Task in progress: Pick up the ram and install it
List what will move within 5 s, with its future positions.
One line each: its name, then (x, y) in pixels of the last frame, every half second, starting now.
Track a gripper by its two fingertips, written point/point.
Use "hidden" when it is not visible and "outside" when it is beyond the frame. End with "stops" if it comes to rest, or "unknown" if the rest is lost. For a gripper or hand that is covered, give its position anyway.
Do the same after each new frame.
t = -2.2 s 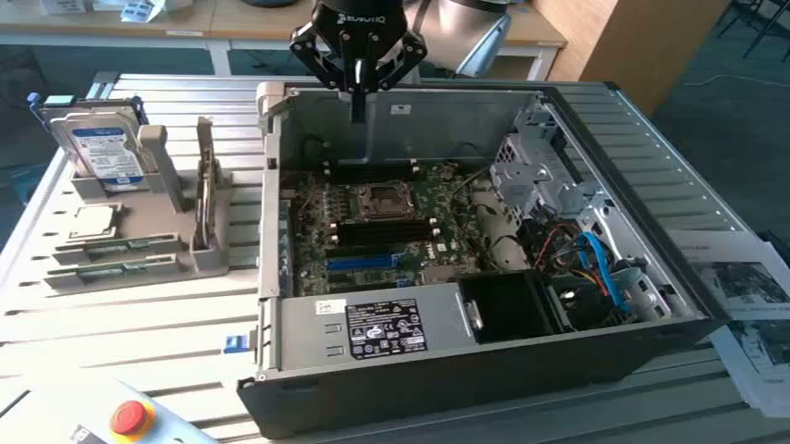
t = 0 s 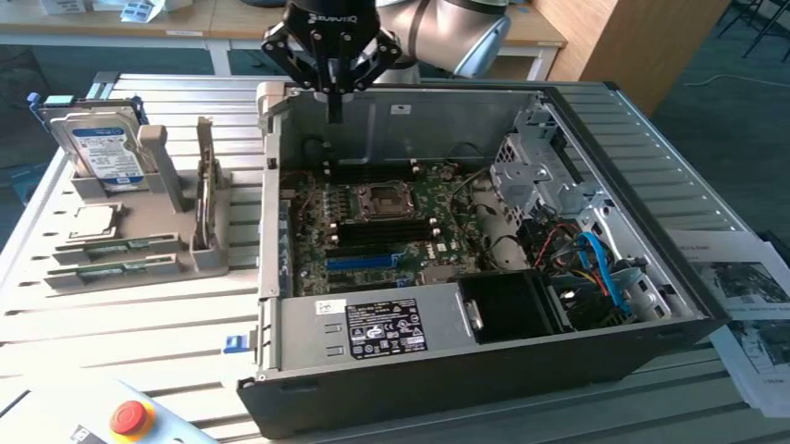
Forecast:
gripper: (337, 119)/(337, 119) (319, 120)/(319, 120) (299, 120)/(299, 120) (280, 121)/(280, 121) (261, 122)/(261, 122) (241, 124)/(241, 124) (221, 125)/(221, 125) (201, 126)/(201, 126) (181, 127)/(181, 127) (161, 128)/(161, 128) (141, 129)/(141, 129)

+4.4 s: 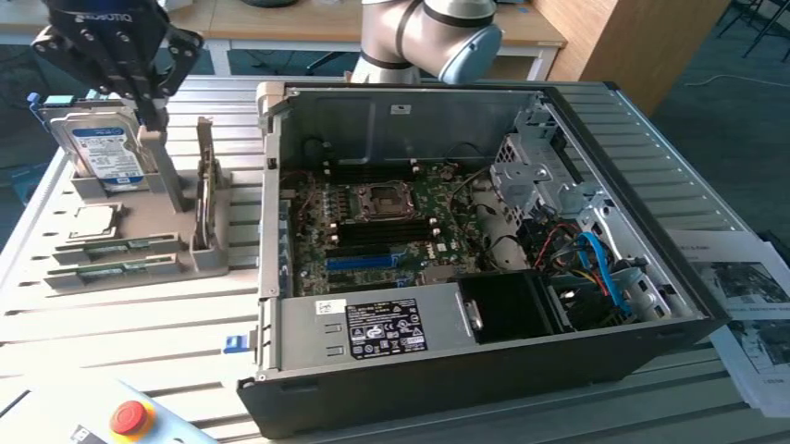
gripper: (165, 128)/(165, 128) (145, 129)/(145, 129) (125, 130)/(124, 130) (104, 131)/(104, 131) (84, 132)/(84, 132) (82, 132)/(82, 132) (84, 128)/(84, 128) (87, 121)/(87, 121) stops

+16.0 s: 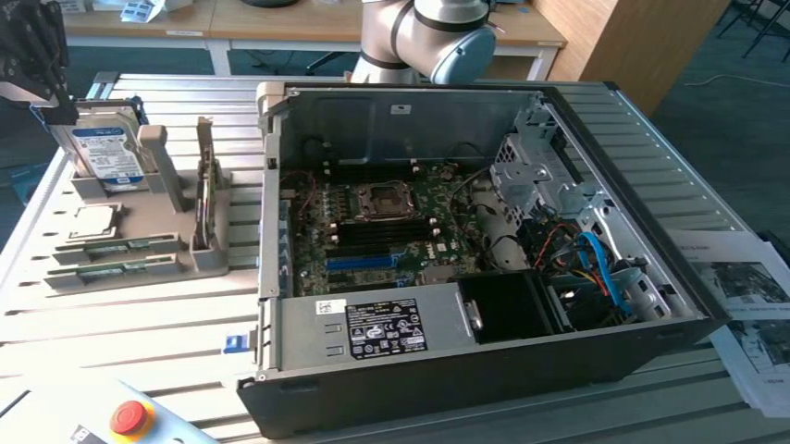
gripper: (72, 124)/(72, 124) (73, 124)/(73, 125) (73, 125)/(73, 125) (72, 125)/(72, 125) (72, 125)/(72, 125) (73, 126)/(73, 126) (77, 133)/(77, 133) (81, 140)/(81, 140) (85, 146)/(85, 146) (88, 153)/(88, 153) (92, 159)/(92, 159)

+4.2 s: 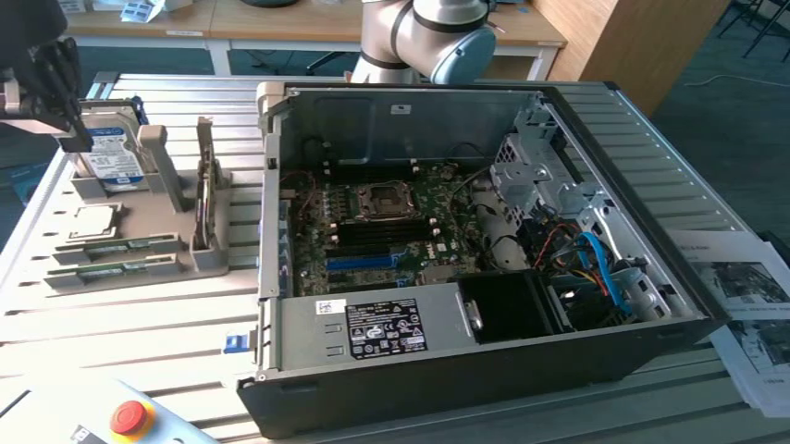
gripper: (86, 149)/(86, 149) (90, 155)/(90, 155) (93, 161)/(93, 161) (96, 167)/(96, 167) (99, 173)/(99, 173) (102, 179)/(102, 179) (105, 184)/(105, 184) (108, 190)/(108, 190) (111, 195)/(111, 195) stops

